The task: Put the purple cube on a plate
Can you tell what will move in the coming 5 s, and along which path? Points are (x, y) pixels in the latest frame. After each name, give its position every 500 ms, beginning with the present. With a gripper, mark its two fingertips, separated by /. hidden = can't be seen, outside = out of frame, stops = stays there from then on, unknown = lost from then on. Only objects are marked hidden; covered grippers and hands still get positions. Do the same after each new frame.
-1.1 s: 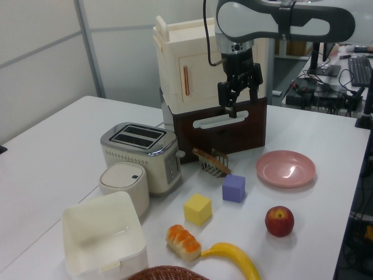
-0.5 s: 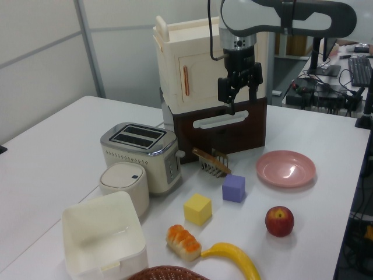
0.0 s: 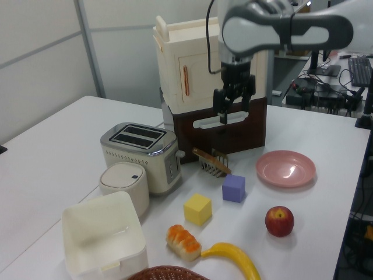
purple cube: (234, 188) (234, 188) (234, 188) (234, 188) (234, 188) (234, 188) (234, 188) (236, 185) (249, 158) (268, 136) (279, 143)
gripper: (244, 112)/(224, 123) (243, 139)/(227, 152) (251, 141)/(235, 154) (247, 150)/(231, 164) (247, 160)/(233, 176) (244, 170)/(232, 188) (242, 172)/(231, 190) (242, 177)/(235, 189) (250, 153)/(242, 163) (278, 127)/(269, 137) (288, 134)/(278, 143)

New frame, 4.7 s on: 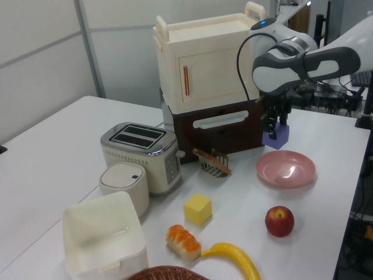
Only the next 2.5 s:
purple cube: (276, 136) (281, 149) (284, 154) (286, 160) stops
gripper: (284, 128)/(274, 138) (288, 142)/(279, 152) (291, 148)/(282, 158) (290, 146)/(276, 161) (277, 137)/(263, 152) (259, 114)/(241, 127)

